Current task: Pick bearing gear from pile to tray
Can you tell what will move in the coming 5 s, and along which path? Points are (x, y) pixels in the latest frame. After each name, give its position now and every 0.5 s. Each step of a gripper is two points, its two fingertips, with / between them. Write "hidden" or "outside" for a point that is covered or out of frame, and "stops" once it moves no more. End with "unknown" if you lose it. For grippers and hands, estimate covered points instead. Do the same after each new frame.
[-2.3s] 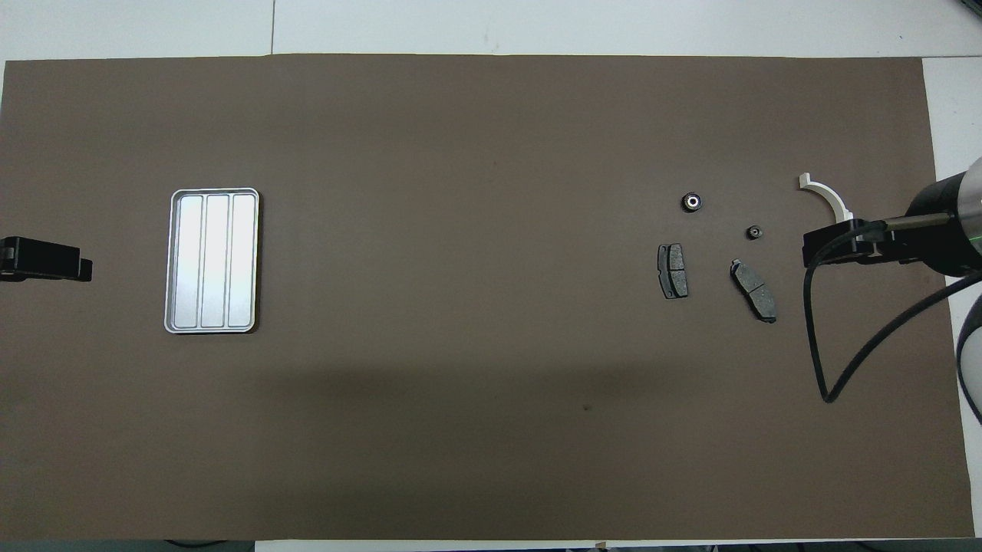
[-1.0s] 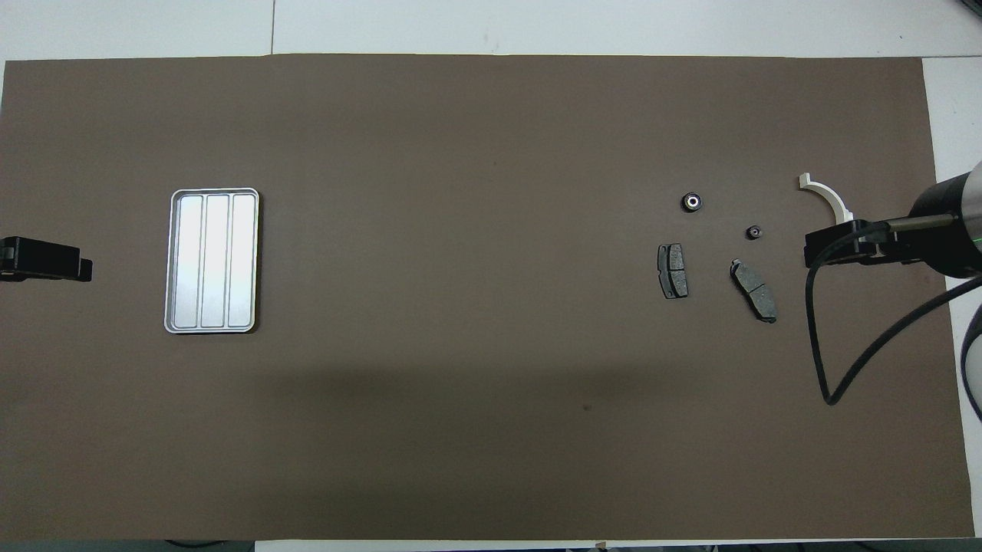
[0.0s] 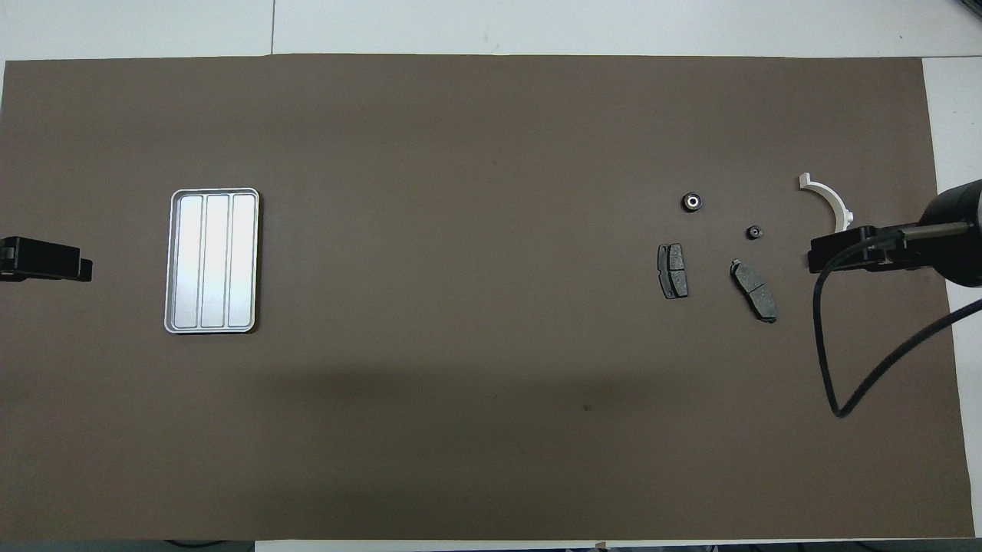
robot's right gripper: (908, 259)/(818, 261) (919, 258)/(830, 264) (924, 266)/(836, 273) (922, 266)/(834, 274) (925, 264)/(837, 272) (869, 231)/(789, 240) (782, 194)/(717, 205) (742, 187)/(685, 199) (740, 188)/(683, 197) (726, 206)/(671, 203) (723, 208)/(671, 197)

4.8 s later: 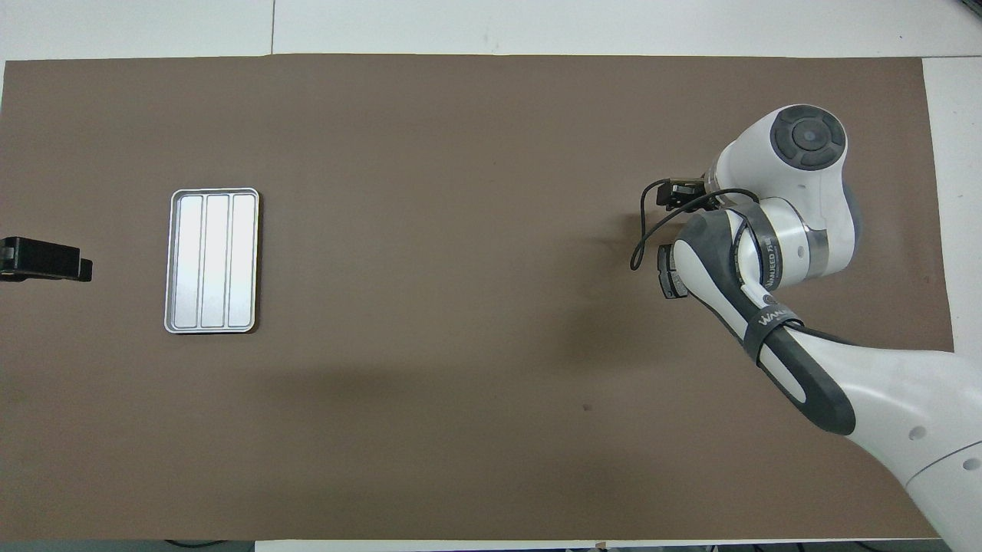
robot's right gripper: (725, 212)/(671, 204) (721, 208)/(670, 194) (721, 216)/(671, 199) (718, 219)/(675, 200) (712, 218)/(678, 203) (703, 212)/(685, 204) (702, 212)/(684, 204) (707, 199)/(688, 191) (694, 201)/(673, 194) (619, 218)/(596, 210) (544, 242)/(523, 230)

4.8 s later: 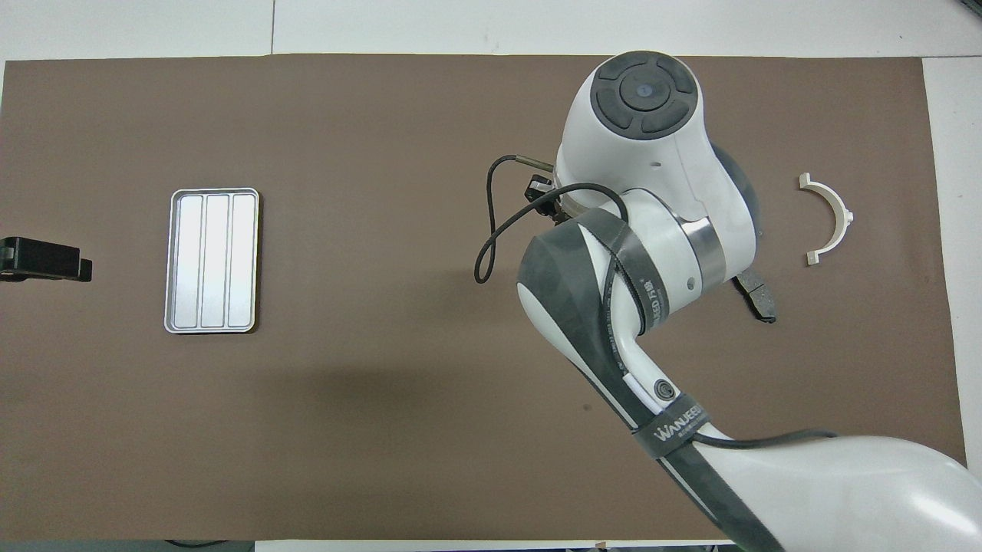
robot's left gripper: (80, 268)/outside (80, 268)/outside (80, 268)/outside (80, 268)/outside (80, 268)/outside (84, 267)/outside (93, 258)/(7, 267) (245, 237)/(166, 249) (425, 217)/(364, 228) (469, 209)/(413, 224) (488, 242)/(434, 254)
robot's right gripper: (564, 238)/(542, 227) (516, 253)/(495, 242) (484, 270)/(465, 260) (482, 277)/(464, 268) (484, 280)/(467, 271) (490, 281)/(466, 266) (529, 252)/(486, 220) (632, 197)/(577, 173) (721, 182)/(660, 167) (759, 193)/(704, 186) (778, 206)/(725, 204)

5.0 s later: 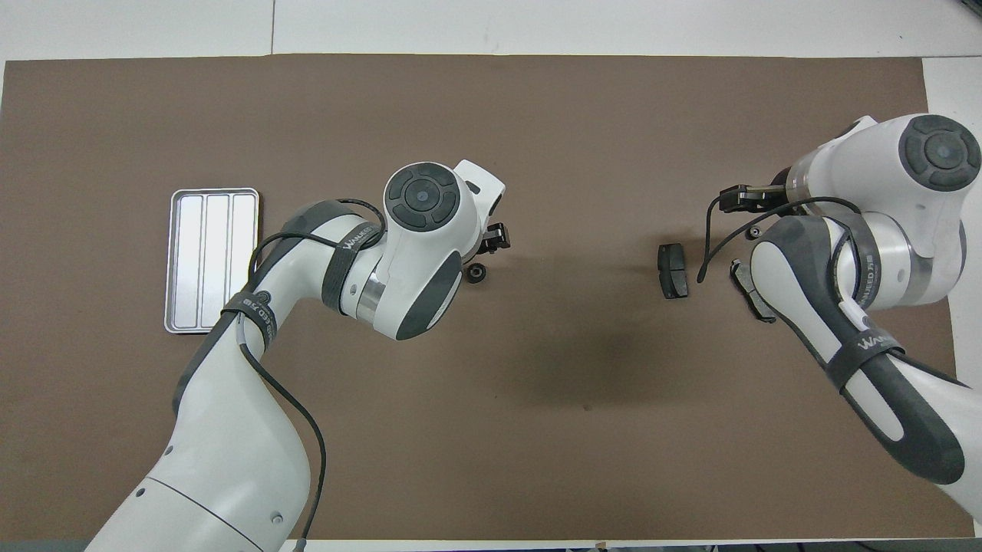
robot's left gripper: (488, 244)/(434, 255) (494, 260)/(441, 269) (503, 271)/(449, 279) (498, 272)/(445, 279) (497, 270)/(445, 276) (495, 275)/(443, 281) (498, 272)/(446, 277) (498, 267)/(445, 270) (493, 268)/(450, 271) (482, 244)/(462, 246) (366, 161)/(344, 165)
robot's right gripper: (780, 207)/(727, 205) (790, 221)/(739, 218) (785, 230)/(736, 223) (776, 237)/(733, 229) (775, 230)/(733, 222) (769, 230)/(728, 221) (763, 228)/(732, 221) (760, 227)/(738, 223) (755, 228)/(743, 225) (754, 230)/(741, 227) (766, 213)/(753, 210)

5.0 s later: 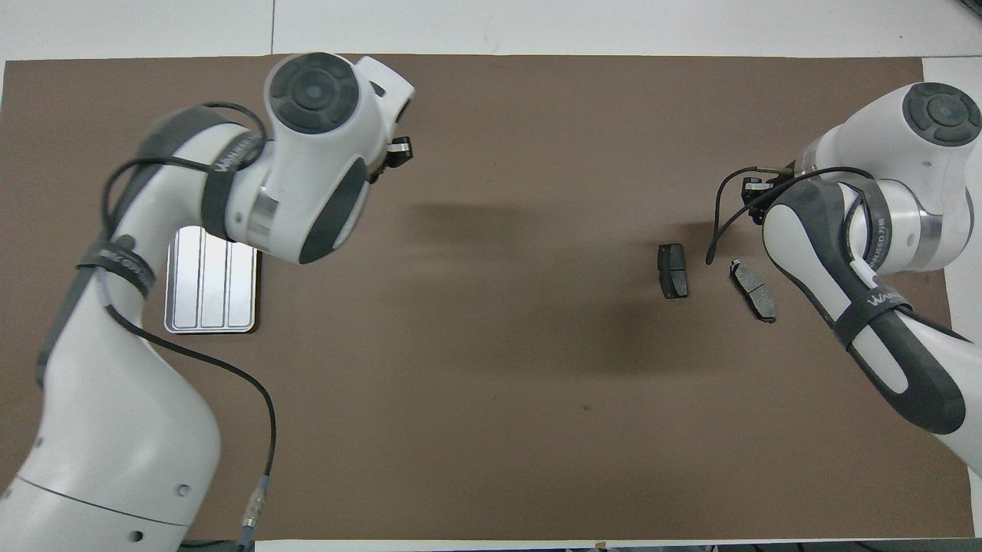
larger black bearing gear: hidden (109, 179) (148, 218) (189, 262) (201, 278) (206, 284) (209, 287) stops
robot's left gripper: (375, 164)/(354, 168) (128, 150)/(103, 151) (177, 219)/(156, 219) (201, 258)/(181, 258) (210, 269)/(190, 269) (218, 283)/(198, 283) (220, 282)/(196, 281) (219, 243)/(172, 243) (250, 215)/(205, 218) (271, 174)/(228, 191) (274, 172)/(232, 187)
robot's right gripper: (766, 213)/(753, 211) (750, 203)/(736, 201) (655, 225)/(640, 220) (566, 259)/(552, 252) (509, 266)/(497, 259) (499, 270)/(487, 264) (496, 266)/(485, 260) (501, 261)/(490, 256) (494, 265)/(483, 259) (491, 264)/(480, 258) (508, 271)/(467, 246)

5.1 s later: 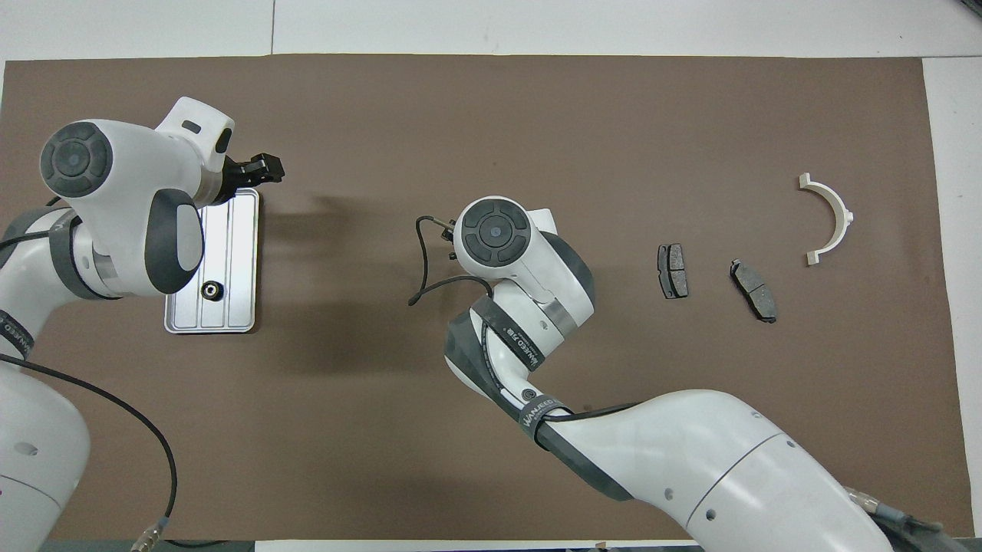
robot's left gripper: (273, 172)/(231, 187) (275, 179)/(233, 193) (278, 181)/(237, 196) (370, 215)/(323, 226) (477, 256)/(428, 266) (497, 264)/(452, 273) stops
robot's right gripper: (510, 270)/(466, 243) (536, 243)/(492, 212) (604, 212)/(550, 190) (696, 188)/(631, 180) (791, 175)/(719, 178) (826, 186)/(749, 190) (855, 209)/(776, 213) (879, 239)/(794, 244) (893, 259)/(804, 265) stops

